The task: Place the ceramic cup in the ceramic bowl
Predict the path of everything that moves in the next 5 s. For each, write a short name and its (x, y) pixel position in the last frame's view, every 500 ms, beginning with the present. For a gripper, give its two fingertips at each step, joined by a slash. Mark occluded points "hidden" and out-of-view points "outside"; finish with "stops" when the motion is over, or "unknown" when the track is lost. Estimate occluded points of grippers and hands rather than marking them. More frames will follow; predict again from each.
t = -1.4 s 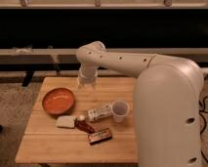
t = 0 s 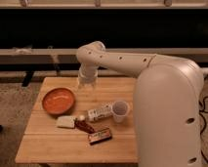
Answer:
translucent white cup: (120, 111) (120, 111) (120, 111) (120, 111) (120, 111) (120, 111) (120, 111) (121, 111) (119, 107) (107, 96) (94, 90)
robot's right gripper: (76, 91)/(93, 88) (76, 91)/(93, 88) (77, 92)/(94, 89) (91, 95)/(109, 92) (94, 102)/(113, 99) (98, 110)/(117, 108) (102, 110)/(120, 109) (107, 112)/(118, 111) (113, 108)/(114, 108) (104, 96)/(105, 96) (84, 91)/(86, 90)

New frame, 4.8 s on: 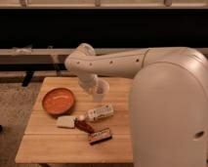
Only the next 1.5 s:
translucent white cup: (100, 90) (86, 92) (72, 94) (64, 95)
robot's right gripper: (90, 92)/(91, 92) (73, 90)/(74, 89) (54, 101)/(63, 92) (49, 108)/(64, 91)

